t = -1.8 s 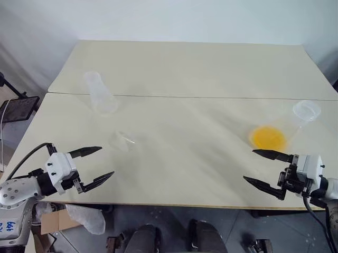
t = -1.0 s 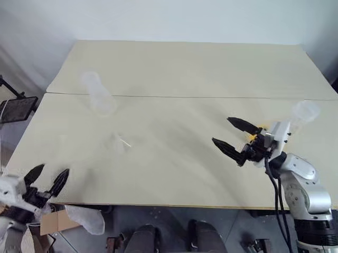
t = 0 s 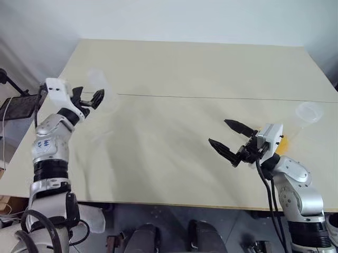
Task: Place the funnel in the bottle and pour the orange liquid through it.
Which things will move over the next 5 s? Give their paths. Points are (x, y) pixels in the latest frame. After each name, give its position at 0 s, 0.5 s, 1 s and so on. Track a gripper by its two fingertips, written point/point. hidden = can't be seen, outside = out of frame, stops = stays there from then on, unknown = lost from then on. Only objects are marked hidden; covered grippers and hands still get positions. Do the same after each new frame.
frosted plastic conical bottle: (102, 95) (102, 95) (139, 110) (176, 125) (196, 128) stops
clear plastic funnel: (99, 139) (99, 134) (101, 136) (102, 138) (107, 139) (103, 139) (100, 139) (100, 138) (100, 137) (101, 137) (119, 129)
left gripper: (83, 87)/(104, 89) (88, 78)/(112, 80) (132, 93)/(149, 100) (177, 108)/(186, 121) (200, 113)/(206, 126) (180, 102)/(187, 122) (125, 112)/(138, 131) (42, 154)/(66, 163) (59, 154)/(81, 161) (94, 140)/(109, 145) (119, 130)/(125, 133)
right gripper: (224, 120)/(208, 139) (224, 120)/(207, 138) (239, 128)/(220, 146) (254, 136)/(233, 155) (263, 140)/(239, 158) (255, 137)/(233, 154) (235, 135)/(218, 157) (205, 139)/(198, 168) (200, 141)/(195, 170) (204, 140)/(196, 167) (210, 140)/(200, 166)

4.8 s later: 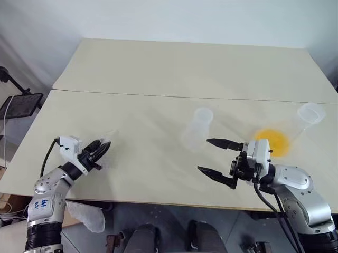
clear plastic funnel: (104, 138) (143, 115) (183, 92) (193, 98) (203, 107) (209, 110) (208, 110) (204, 111) stops
left gripper: (104, 139)/(111, 142) (141, 117)/(146, 120) (179, 96)/(181, 99) (192, 103)/(194, 107) (205, 103)/(202, 113) (202, 91)/(196, 122) (146, 111)/(152, 134) (137, 124)/(147, 146) (139, 126)/(149, 148) (140, 125)/(152, 147) (142, 124)/(154, 146)
right gripper: (206, 140)/(197, 167) (217, 141)/(205, 165) (229, 141)/(212, 163) (232, 141)/(213, 162) (231, 141)/(212, 161) (246, 143)/(224, 160) (315, 159)/(281, 164) (335, 165)/(303, 166) (326, 128)/(294, 128) (317, 112)/(287, 109) (301, 107)/(276, 106)

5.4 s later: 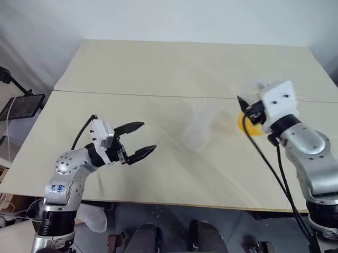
large clear carafe: (252, 110) (262, 95) (258, 87) (255, 80) (251, 77) (250, 74) (251, 70) (253, 65) stops
left gripper: (145, 123)/(157, 145) (148, 122)/(160, 144) (149, 122)/(161, 144) (150, 121)/(163, 143) (150, 121)/(163, 142) stops
right gripper: (259, 84)/(237, 95) (244, 78)/(232, 100) (233, 74)/(223, 95) (226, 73)/(220, 93) (220, 76)/(216, 97) (217, 76)/(215, 97) (217, 73)/(216, 94) (219, 69)/(218, 91) stops

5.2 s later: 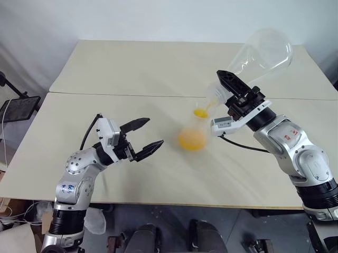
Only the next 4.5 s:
large clear carafe: (253, 64) (252, 65) (248, 71) (264, 91) (280, 111) (297, 125) (309, 130) (312, 132) stops
left gripper: (151, 119)/(164, 140) (151, 119)/(164, 140) (151, 119)/(164, 140) (150, 119)/(163, 140) (150, 119)/(163, 140) (151, 118)/(164, 140) (152, 119)/(164, 141) (152, 120)/(164, 142) (146, 124)/(156, 145) (131, 138)/(140, 160)
right gripper: (217, 71)/(217, 92) (216, 71)/(216, 92) (217, 72)/(213, 94) (252, 83)/(239, 96) (288, 95)/(265, 98) (320, 103)/(292, 98) (336, 104)/(315, 98) (337, 97)/(326, 93) (304, 95)/(293, 104) (254, 127)/(240, 153)

